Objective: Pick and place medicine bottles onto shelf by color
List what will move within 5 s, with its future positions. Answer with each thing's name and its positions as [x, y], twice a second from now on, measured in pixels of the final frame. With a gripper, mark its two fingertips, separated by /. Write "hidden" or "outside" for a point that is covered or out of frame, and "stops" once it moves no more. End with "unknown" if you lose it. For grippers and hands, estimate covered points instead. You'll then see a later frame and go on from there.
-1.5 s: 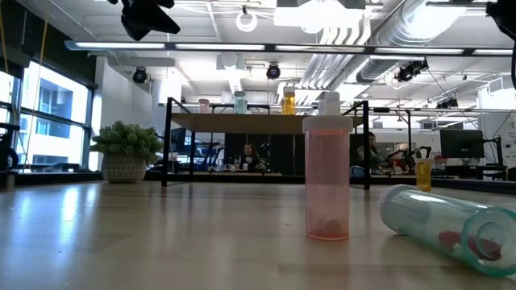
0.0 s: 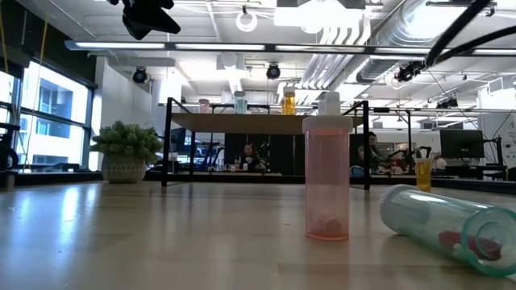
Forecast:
pink medicine bottle: hidden hidden hidden hidden [281, 50] [234, 33] [231, 37] [230, 36] [229, 35] [229, 35] [228, 40]
robot's left gripper: [181, 32]/[176, 12] [181, 32]/[176, 12] [180, 32]/[175, 11] [177, 28]/[169, 4] [171, 21]/outside [195, 33]/[184, 2] [222, 37]/[212, 8] [232, 49]/[225, 23] [229, 50]/[221, 23] [228, 44]/[223, 29] [228, 45]/[224, 30]
robot's right gripper: outside outside outside [476, 116]/[482, 127] [280, 53]/[287, 63] [235, 34]/[240, 46] [233, 41]/[237, 52] stops

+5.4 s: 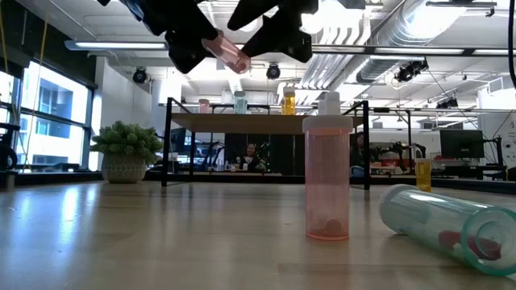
pink medicine bottle: [225, 51] [221, 74] [202, 84] [194, 70] [194, 77] [198, 101] stops
robot's left gripper: [225, 58]/[221, 46] [218, 75]/[217, 66] [200, 81]/[199, 75] [191, 58]/[193, 57] [189, 75]/[193, 73] [194, 91]/[197, 90] [191, 94]/[194, 93] [191, 95]/[193, 94] [192, 98]/[194, 97] stops
robot's right gripper: [233, 31]/[243, 57] [249, 12]/[256, 36] [276, 9]/[281, 26] [287, 32]/[293, 45] [290, 45]/[298, 52] stops

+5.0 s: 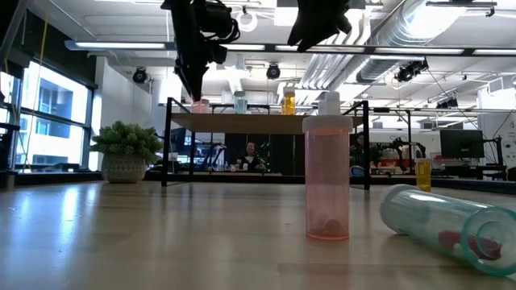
robot's left gripper: [192, 99]/[194, 98] [193, 98]/[195, 98] [196, 98]/[199, 97] [204, 75]/[207, 74] [186, 61]/[190, 57] [182, 65]/[186, 59] [195, 76]/[196, 70] [202, 63]/[203, 57] [205, 57]/[206, 50] [209, 44]/[210, 34] [213, 10]/outside
robot's right gripper: [290, 46]/[299, 52] [292, 47]/[300, 53] [292, 47]/[300, 53] [292, 48]/[301, 54] [296, 51]/[304, 56] [308, 59]/[317, 64] [340, 81]/[347, 82] [388, 116]/[393, 116] [446, 103]/[443, 106] outside outside

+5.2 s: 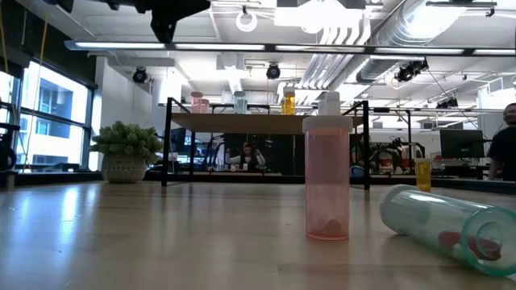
clear medicine bottle: hidden hidden hidden hidden hidden hidden hidden hidden [403, 99] [383, 97] [364, 94]
robot's left gripper: [211, 5]/outside outside outside outside outside outside [209, 5]/outside [199, 47]/[199, 35] [196, 54]/[196, 43] [201, 54]/[204, 44] [198, 66]/[204, 59]
robot's right gripper: outside outside outside outside outside outside outside outside [401, 83]/[401, 91] [359, 81]/[362, 87] [345, 63]/[348, 67]

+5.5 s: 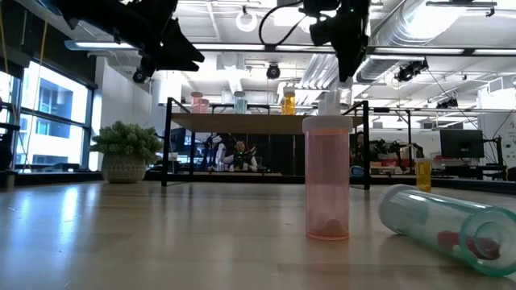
clear medicine bottle: [344, 92] [343, 99] [343, 101] [343, 99] [341, 97] [338, 100] [337, 101] stops
robot's right gripper: [343, 83]/[345, 86] [342, 92]/[344, 94] [338, 94]/[341, 96] [341, 93]/[343, 95] [341, 86]/[343, 88] [337, 94]/[339, 96] [333, 94]/[336, 97] [330, 95]/[334, 98] [330, 95]/[334, 99] [332, 92]/[336, 95] [334, 77]/[339, 82]

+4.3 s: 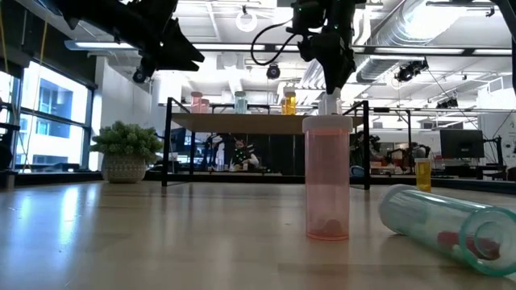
robot's right gripper: [330, 95]/[335, 98] [333, 84]/[337, 88] [335, 56]/[340, 62] [364, 46]/[369, 52] [391, 75]/[401, 82] [414, 114]/[429, 120] [410, 127]/[427, 136] [415, 143]/[432, 152] [419, 170]/[437, 175] [410, 185]/[429, 187] [411, 189]/[430, 190]

